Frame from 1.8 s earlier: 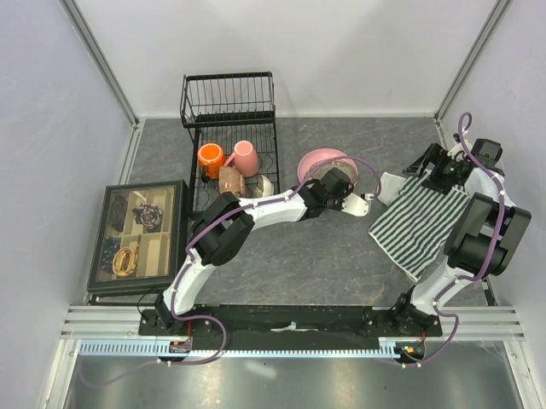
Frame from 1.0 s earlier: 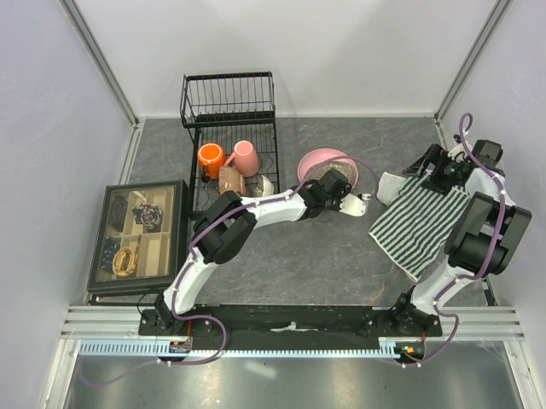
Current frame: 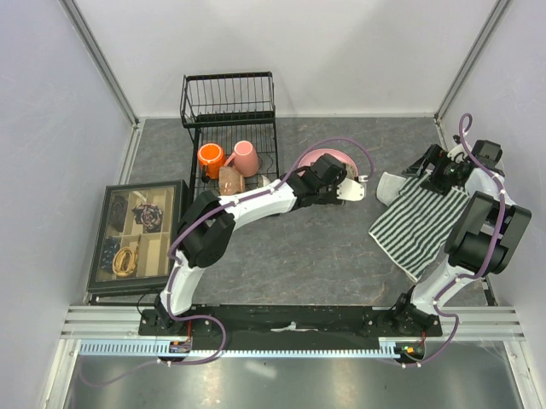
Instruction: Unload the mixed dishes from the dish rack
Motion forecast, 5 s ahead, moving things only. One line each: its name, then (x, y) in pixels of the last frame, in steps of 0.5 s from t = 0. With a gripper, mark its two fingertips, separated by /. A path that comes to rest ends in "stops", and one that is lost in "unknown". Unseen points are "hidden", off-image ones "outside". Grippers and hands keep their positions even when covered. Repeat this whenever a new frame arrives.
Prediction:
robot's left gripper: (324, 170)/(324, 191) (316, 152)/(322, 178) (228, 85)/(256, 98) (204, 146)/(228, 154) (212, 179)/(231, 187) (211, 180)/(226, 186) (213, 186)/(223, 190) (220, 186)/(226, 189) (224, 186)/(228, 188) (228, 190)/(228, 190) (227, 190)/(227, 190)
robot's right gripper: (404, 172)/(420, 185) (403, 173)/(420, 185) (405, 174)/(421, 187) (406, 175)/(425, 187) (399, 174)/(418, 184) (397, 176)/(417, 185) (397, 177)/(416, 186) stops

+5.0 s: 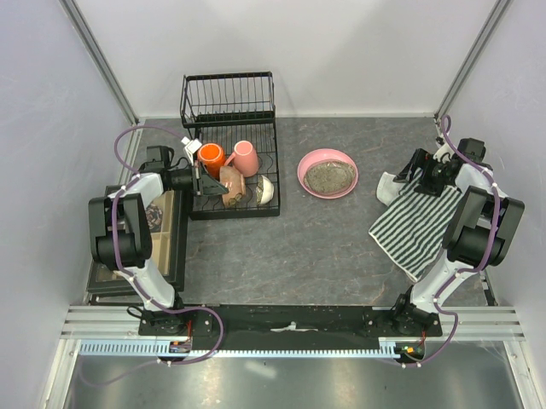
brown bowl: (233, 186) (233, 186) (233, 186) (232, 185) (231, 182) (228, 173) (235, 173) (265, 198) hidden (321, 232) (328, 231)
robot's left gripper: (227, 190)/(227, 190) (227, 189)/(227, 189) (227, 187)/(227, 187) (227, 183)/(227, 183) (227, 186)/(227, 186) (224, 178)/(224, 178) (241, 185)/(241, 185) (275, 215)/(275, 215) (305, 239)/(305, 239) (321, 253)/(321, 253) (325, 253)/(325, 253)
robot's right gripper: (395, 180)/(414, 189) (395, 180)/(414, 190) (394, 181)/(413, 191) (394, 181)/(413, 191) (394, 182)/(413, 192) (394, 183)/(412, 192) (393, 182)/(412, 192) (402, 165)/(423, 172) (404, 159)/(426, 165) stops

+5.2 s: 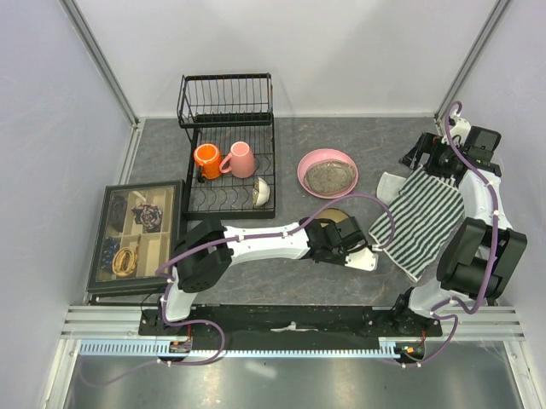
robot's left gripper: (328, 250)/(328, 250) (330, 247)/(330, 247) (332, 238)/(331, 244) (336, 215)/(333, 237) (284, 156)/(296, 180) (245, 167)/(258, 180) (254, 181)/(264, 190) (256, 183)/(265, 190) (256, 185)/(263, 189) (258, 189)/(263, 192) (260, 191)/(263, 194)

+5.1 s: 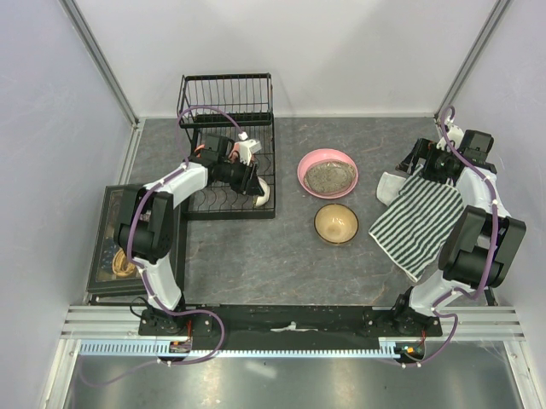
small white patterned bowl: (261, 192) (262, 192) (263, 190) (263, 189) (263, 188) (264, 188) (264, 187) (264, 186) (264, 181) (271, 173) (307, 197)
robot's left gripper: (260, 192)/(264, 194) (262, 193)/(262, 193) (262, 190)/(262, 190) (260, 189)/(260, 189) (261, 187)/(261, 187) (262, 186)/(262, 186) (262, 186)/(262, 186) (263, 184)/(263, 184) (261, 180)/(261, 180) (269, 177)/(269, 177) (311, 207)/(311, 207)

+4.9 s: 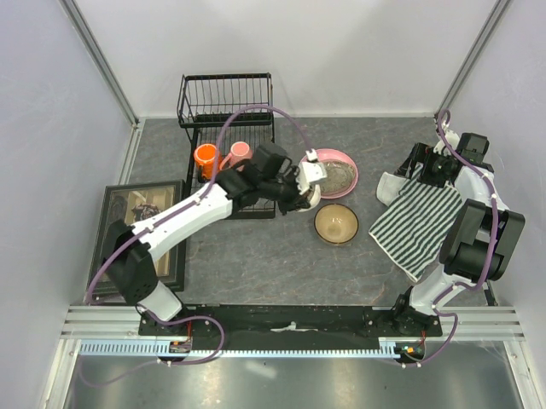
robot's left gripper: (309, 205)/(309, 205) (325, 230)/(325, 230) (333, 234)/(333, 234) (337, 241)/(337, 241) (335, 240)/(335, 240) (336, 236)/(335, 241) (340, 223)/(337, 240) (314, 178)/(319, 197) (248, 156)/(261, 171) (231, 159)/(246, 175) (226, 157)/(241, 174)

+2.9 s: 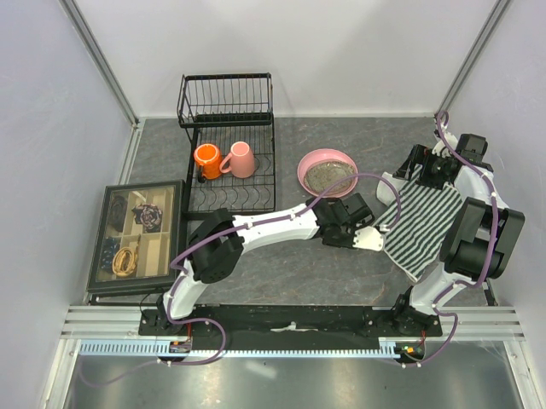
robot's left gripper: (338, 230)/(336, 242) (334, 197)/(335, 217) (259, 151)/(271, 166) (235, 158)/(249, 173) (227, 158)/(242, 175) (226, 153)/(239, 171) (226, 151)/(238, 169) (227, 164)/(237, 182) (230, 167)/(238, 183) (228, 168)/(236, 181) (229, 166)/(236, 176)

